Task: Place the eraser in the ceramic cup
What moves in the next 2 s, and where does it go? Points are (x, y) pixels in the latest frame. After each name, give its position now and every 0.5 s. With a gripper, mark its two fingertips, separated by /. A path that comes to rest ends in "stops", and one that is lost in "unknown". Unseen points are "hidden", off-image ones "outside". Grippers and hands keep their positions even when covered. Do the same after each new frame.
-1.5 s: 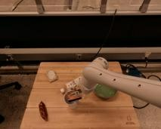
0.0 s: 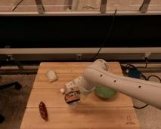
robot's right gripper: (79, 98)/(77, 94) (79, 98)/(77, 94) (81, 103)/(73, 91) (81, 105)/(70, 88) (79, 103)/(69, 87)

